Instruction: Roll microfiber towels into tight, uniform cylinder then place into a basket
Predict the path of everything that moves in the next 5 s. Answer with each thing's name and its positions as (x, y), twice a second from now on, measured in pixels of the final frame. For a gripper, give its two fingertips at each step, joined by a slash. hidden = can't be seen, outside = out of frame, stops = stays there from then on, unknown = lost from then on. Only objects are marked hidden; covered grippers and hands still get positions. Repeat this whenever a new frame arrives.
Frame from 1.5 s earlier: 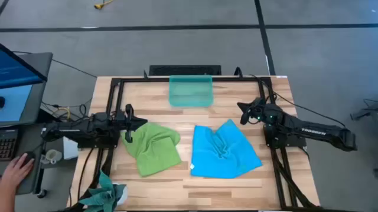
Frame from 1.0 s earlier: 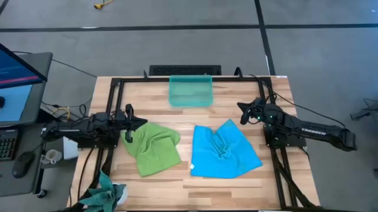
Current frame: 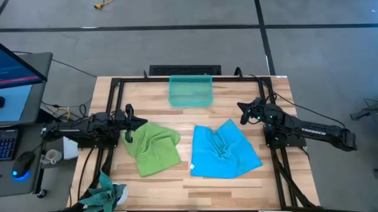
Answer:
robot's right gripper: (237, 104)/(238, 103) (237, 104)/(238, 103) (237, 104)/(238, 103) (237, 104)/(238, 103) (237, 104)/(238, 103) (237, 104)/(238, 103) (237, 100)/(238, 100) (236, 103)/(236, 102) (233, 124)/(233, 124) (225, 130)/(226, 129) (212, 128)/(213, 128)

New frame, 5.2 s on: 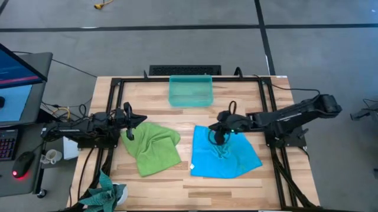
blue microfiber towel: (223, 152) (223, 152) (222, 151) (218, 148) (213, 145) (210, 143) stops
robot's right gripper: (209, 128)/(209, 127) (203, 133)/(203, 133) (203, 136)/(204, 135) (192, 129)/(192, 128) (188, 124)/(188, 123) (200, 121)/(200, 121) (223, 134)/(223, 133) (230, 150)/(230, 150) (232, 160)/(233, 157) (238, 167)/(239, 161) (242, 163)/(244, 157)

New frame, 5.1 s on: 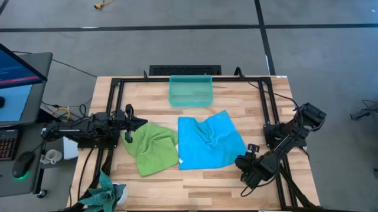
robot's left gripper: (148, 121)/(148, 121) (148, 121)/(148, 121) (148, 121)/(148, 121) (148, 121)/(148, 121) (148, 122)/(148, 122) (144, 112)/(144, 112) (159, 112)/(159, 112) (174, 120)/(174, 126) (184, 151)/(182, 158) (189, 165)/(186, 172) (187, 165)/(184, 171)
robot's right gripper: (242, 163)/(244, 157) (246, 160)/(247, 153) (246, 159)/(248, 152) (244, 155)/(245, 150) (243, 152)/(243, 151) (240, 151)/(240, 151) (239, 150)/(239, 150) (238, 149)/(238, 149) stops

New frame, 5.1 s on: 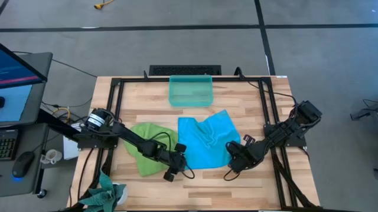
robot's left gripper: (187, 163)/(185, 169) (185, 161)/(183, 165) (183, 161)/(182, 161) (178, 156)/(178, 156) (169, 160)/(169, 160) (171, 147)/(171, 147) (172, 138)/(172, 138) (172, 131)/(172, 131) (171, 128)/(171, 128) stops
robot's right gripper: (236, 151)/(236, 151) (235, 151)/(235, 151) (237, 156)/(237, 156) (238, 164)/(238, 164) (240, 173)/(240, 173) (242, 158)/(242, 158) (245, 151)/(245, 151) (241, 143)/(241, 143) (237, 139)/(237, 139) stops

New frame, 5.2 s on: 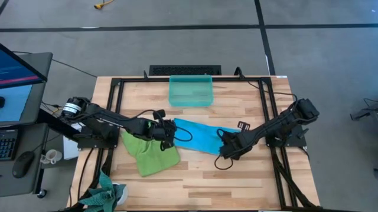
blue microfiber towel: (206, 138) (206, 138) (206, 138) (207, 138) (208, 137) (209, 137) (215, 136) stops
robot's left gripper: (173, 125)/(173, 128) (173, 132)/(173, 135) (173, 133)/(173, 137) (173, 137)/(173, 140) (174, 140)/(174, 144) (167, 145)/(167, 148) (167, 145)/(167, 149) (176, 148)/(176, 152) (183, 138)/(183, 141) (174, 128)/(174, 131) (174, 124)/(175, 127)
robot's right gripper: (236, 138)/(236, 138) (235, 137)/(236, 135) (238, 136)/(241, 130) (229, 149)/(231, 144) (227, 147)/(229, 143) (238, 145)/(240, 142) (251, 138)/(253, 135) (242, 145)/(245, 142) (226, 147)/(227, 143) (236, 123)/(239, 120) (247, 118)/(250, 116)

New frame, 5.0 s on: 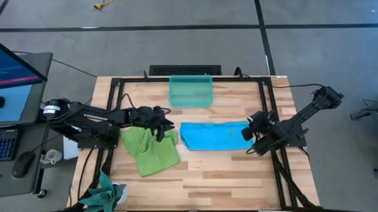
robot's left gripper: (174, 124)/(175, 127) (181, 127)/(182, 129) (178, 129)/(181, 133) (178, 127)/(181, 131) (181, 128)/(184, 132) (181, 129)/(184, 133) (180, 130)/(183, 134) (180, 129)/(183, 133) (181, 132)/(184, 135) (181, 129)/(184, 132) (182, 128)/(186, 131)

